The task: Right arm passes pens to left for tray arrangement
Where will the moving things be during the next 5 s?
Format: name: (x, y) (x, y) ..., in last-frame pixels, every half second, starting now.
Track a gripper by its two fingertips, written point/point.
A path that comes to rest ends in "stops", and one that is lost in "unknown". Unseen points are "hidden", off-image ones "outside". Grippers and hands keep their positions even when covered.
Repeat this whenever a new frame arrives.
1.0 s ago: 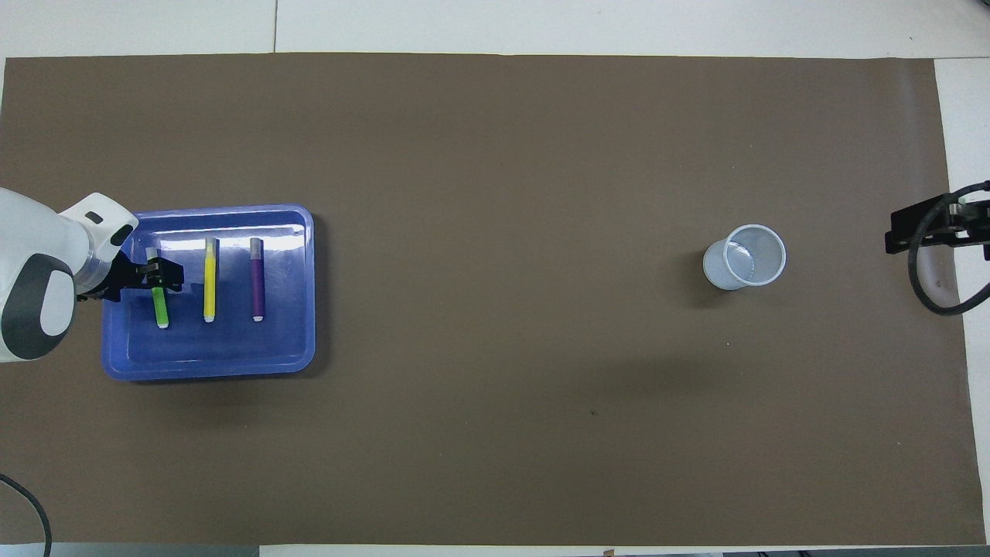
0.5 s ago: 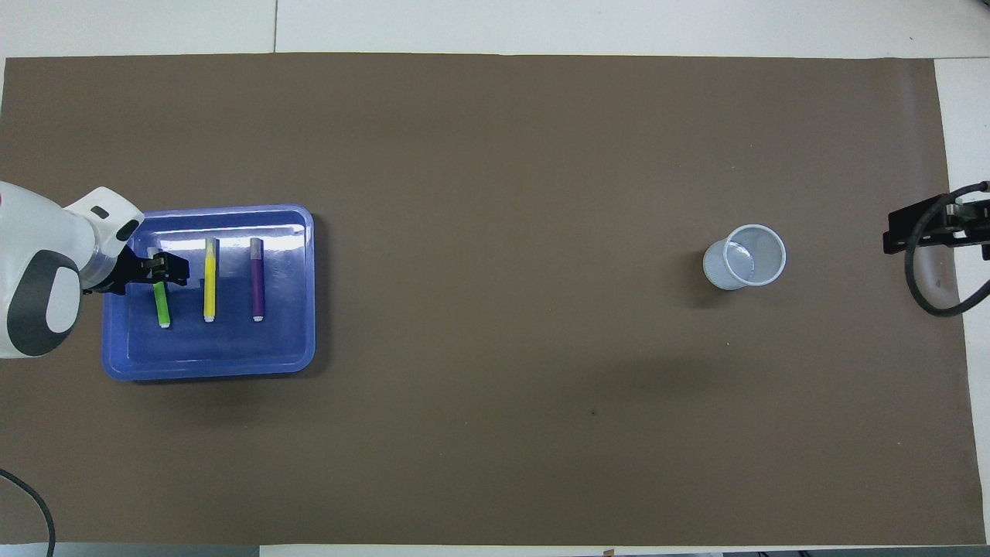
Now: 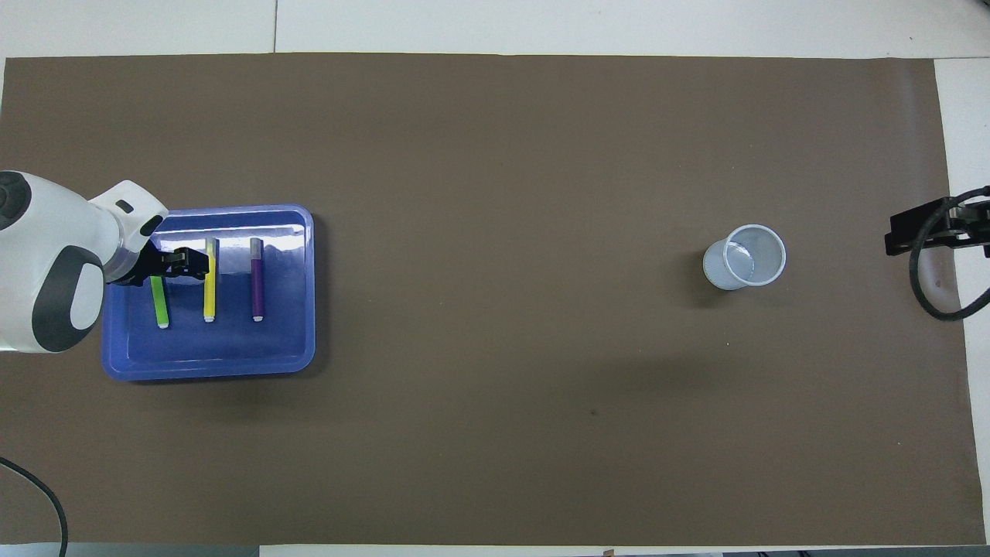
robot's left gripper: (195, 273)/(136, 280) (186, 271)/(115, 281) (129, 280)/(37, 291) (153, 268)/(66, 278) (161, 276)/(74, 285) (159, 278)/(71, 287) (158, 278)/(70, 287) stops

